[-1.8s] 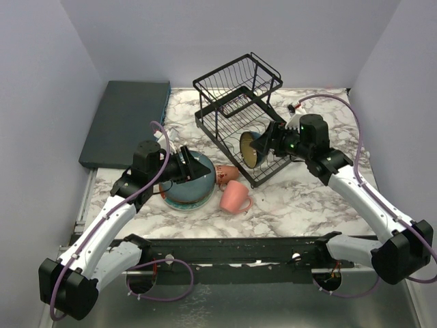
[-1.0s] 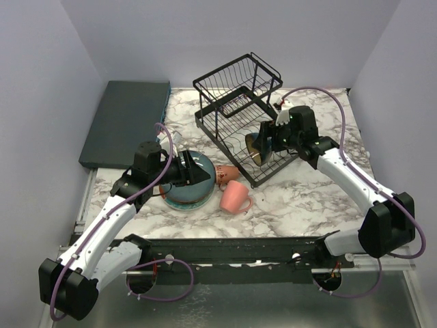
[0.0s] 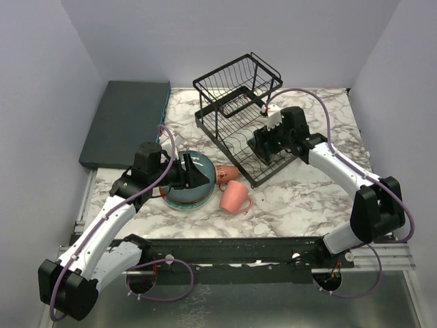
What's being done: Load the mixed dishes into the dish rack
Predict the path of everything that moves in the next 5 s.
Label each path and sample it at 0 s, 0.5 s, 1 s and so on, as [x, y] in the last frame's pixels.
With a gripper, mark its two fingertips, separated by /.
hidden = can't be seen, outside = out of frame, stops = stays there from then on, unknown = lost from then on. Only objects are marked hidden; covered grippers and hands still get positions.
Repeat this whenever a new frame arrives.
robot's left gripper: [199, 180]/[209, 180] [199, 180]/[208, 180] [199, 180]/[208, 180] [198, 180]/[209, 180] [198, 181]/[209, 181] [197, 181]/[209, 181] [194, 181]/[210, 181] [191, 181]/[209, 178] [187, 180]/[206, 173] [178, 179]/[197, 170] [158, 177]/[178, 165]
robot's right gripper: [256, 149]/[270, 140] [254, 156]/[267, 146] [253, 156]/[266, 146] [253, 153]/[271, 143] [253, 151]/[271, 141] [255, 140]/[274, 130] [257, 133]/[276, 125] [251, 152]/[264, 142] [232, 173]/[244, 163] [221, 174]/[234, 165] [212, 170]/[224, 163]

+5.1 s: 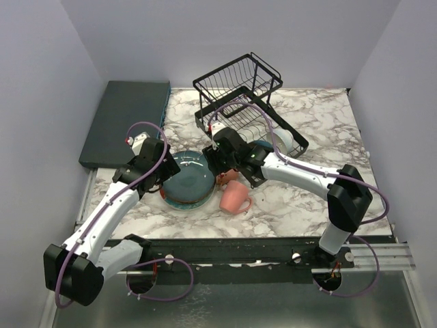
robot's left gripper: [156, 178]/[175, 167] [158, 185]/[170, 178] [164, 188]/[169, 185] [168, 189]/[170, 188] [166, 190]/[171, 187] [165, 194]/[170, 191] [167, 196]/[169, 195] stops
robot's right gripper: [210, 167]/[221, 160] [205, 162]/[216, 155] [208, 160]/[218, 154] [208, 161]/[217, 156] [207, 163]/[215, 158] [206, 163]/[215, 158] [206, 162]/[214, 157] [204, 163]/[212, 159] [204, 169]/[209, 165] [200, 168]/[204, 165] [203, 168]/[204, 167]

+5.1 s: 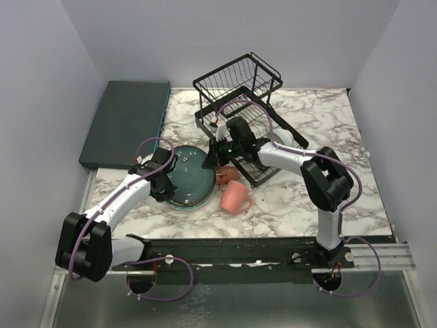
dark teal plate: [190, 174] [191, 174] [196, 172] [199, 166] [205, 152] [211, 133] [216, 104] [224, 80] [240, 62] [252, 51] [261, 41]
robot's left gripper: [170, 197]/[170, 197] [171, 196]/[175, 193] [168, 192]/[179, 185] [166, 181]/[180, 173] [165, 177]/[181, 170] [168, 176]/[184, 171] [172, 178]/[189, 173] stops
robot's right gripper: [203, 167]/[203, 166] [206, 165]/[206, 165] [211, 164]/[211, 164] [216, 158]/[217, 157] [224, 154]/[225, 153] [229, 129]/[230, 129] [237, 93]/[238, 92] [241, 72]/[242, 71] [259, 51]/[260, 51] [269, 41]/[270, 41] [282, 28]/[283, 28]

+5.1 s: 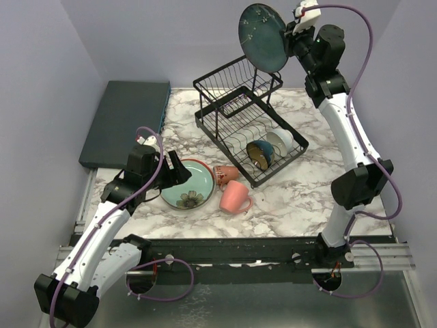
dark teal plate: [263, 38] [258, 46] [259, 45] [260, 43] [260, 44] [258, 48] [258, 52] [258, 56] [259, 59] stops
robot's right gripper: [280, 29]/[281, 29] [275, 36]/[276, 36] [273, 38]/[274, 37] [275, 33]/[276, 33] [277, 33]/[278, 32] [273, 39]/[274, 38] [272, 42]/[273, 42] [271, 50]/[271, 50] [265, 52]/[279, 46] [269, 45]/[292, 36] [270, 75]/[294, 68]

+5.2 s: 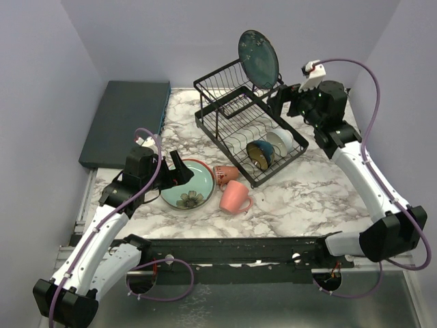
large plain pink mug: [235, 197] [235, 197] [235, 197] [235, 197] [234, 198] [230, 204] [228, 208] [246, 205] [265, 201] [288, 195] [289, 193]
robot's right gripper: [269, 99]/[292, 93] [263, 134]/[279, 130] [246, 165]/[258, 160] [236, 184]/[247, 178] [233, 191]/[242, 185] [232, 197]/[237, 193] [227, 202]/[228, 201] [231, 199]/[232, 198] [261, 196]/[262, 196] [280, 189]/[280, 189] [280, 186]/[282, 186]

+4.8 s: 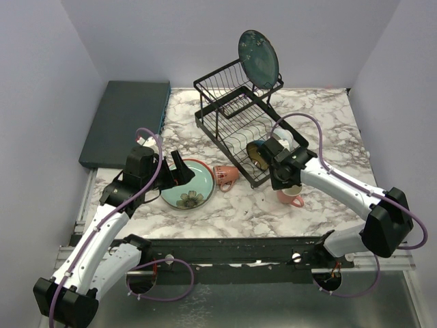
small patterned pink mug: [226, 176] [226, 176] [226, 176] [226, 176] [226, 176] [226, 176] [227, 178] [232, 181] [240, 192] [252, 202] [265, 210]
robot's left gripper: [173, 178]/[194, 173] [173, 178]/[194, 174] [173, 178]/[194, 174] [169, 176]/[190, 171] [161, 172]/[182, 167] [151, 172]/[172, 166] stops
robot's right gripper: [281, 187]/[281, 186] [279, 181]/[285, 181] [261, 167]/[271, 165] [222, 167]/[235, 161] [210, 170]/[222, 163] [213, 173]/[224, 165] [224, 173]/[230, 168] [237, 170]/[237, 169] [245, 184]/[246, 184] [262, 203]/[262, 203] [275, 207]/[276, 207]

